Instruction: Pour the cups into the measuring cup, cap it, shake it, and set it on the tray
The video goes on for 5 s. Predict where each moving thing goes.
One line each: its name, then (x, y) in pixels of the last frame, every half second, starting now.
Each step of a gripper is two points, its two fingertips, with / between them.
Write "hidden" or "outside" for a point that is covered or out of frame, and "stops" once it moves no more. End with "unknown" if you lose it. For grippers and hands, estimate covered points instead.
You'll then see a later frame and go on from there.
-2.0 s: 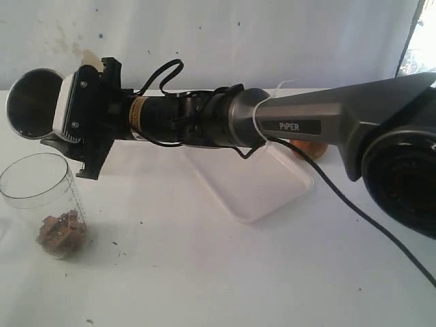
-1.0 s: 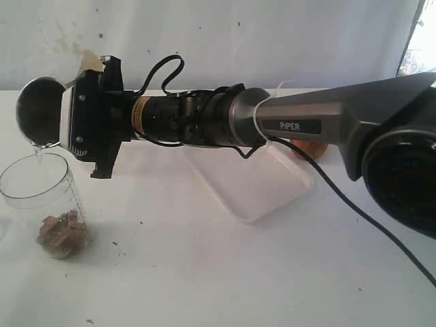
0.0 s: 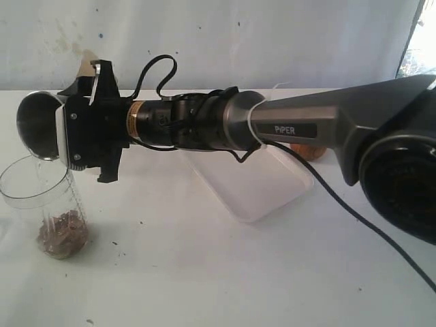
steel cup: (63, 121) (62, 123) (61, 125) (61, 126) (60, 120) (59, 110) (63, 82) (110, 52) (176, 52) (169, 107) (152, 132)
robot's right gripper: (61, 145)/(59, 95) (62, 145)/(56, 96) (65, 144)/(54, 96) (66, 144)/(53, 96) (65, 144)/(52, 96) (60, 143)/(56, 93) (40, 120)/(70, 80) (61, 64)/(104, 35) (137, 40)/(177, 25) (133, 133)/(164, 108) (117, 154)/(144, 128)

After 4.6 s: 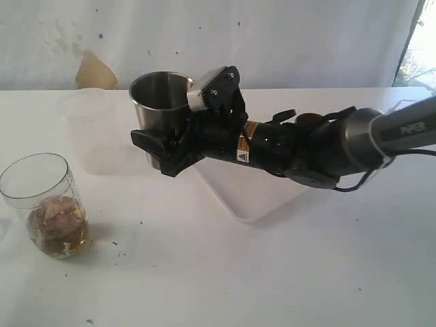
steel cup: (163, 119) (149, 135) (134, 151) (123, 155) (110, 159) (107, 161) stops
robot's right gripper: (132, 137)/(162, 112) (107, 163)/(134, 135) (108, 178)/(134, 150) (100, 172)/(126, 145) (84, 179)/(110, 151) (80, 177)/(114, 147) (76, 175)/(110, 144) (71, 179)/(109, 145) (91, 182)/(128, 150) (112, 171)/(149, 138) (129, 117)/(178, 83)

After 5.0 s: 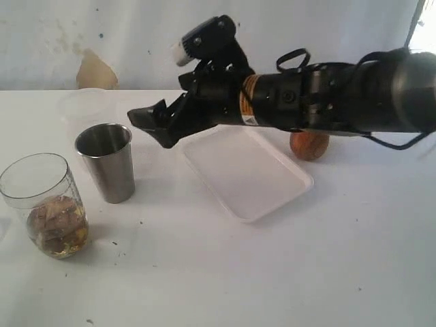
robot's right gripper: (129, 117)/(178, 83) (155, 51)/(225, 8) outside outside outside outside outside outside outside outside outside

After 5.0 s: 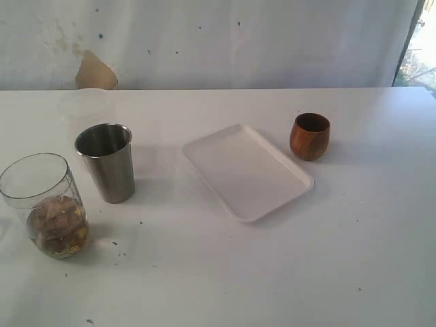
robot's left gripper: outside outside outside outside outside outside outside outside outside outside outside/(7, 140)

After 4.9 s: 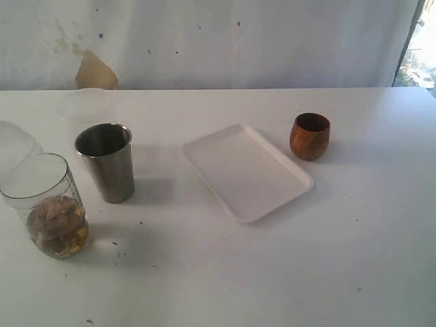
clear domed lid: (8, 150) (17, 158) (25, 163) (32, 162) (30, 154) (23, 148) (27, 163) (28, 163) (31, 163) (35, 162) (37, 162)
robot's left gripper: outside outside/(12, 149) outside/(24, 152) (0, 151)/(32, 147) (2, 139)/(34, 137) outside/(19, 139) outside/(25, 151) outside/(26, 151) (2, 159)/(33, 158) (9, 155)/(44, 154) (9, 131)/(36, 130)

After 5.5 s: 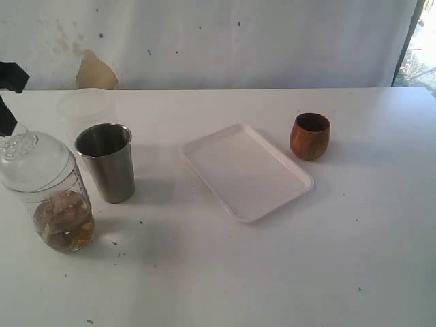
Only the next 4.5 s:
robot's left gripper: (17, 133)/(17, 133) (20, 122)/(20, 122) (26, 132)/(26, 132) (27, 134)/(27, 134) (27, 134)/(27, 134) (37, 138)/(37, 138) (41, 142)/(41, 142) (35, 142)/(43, 142) (30, 128)/(44, 128) (44, 137)/(44, 137)

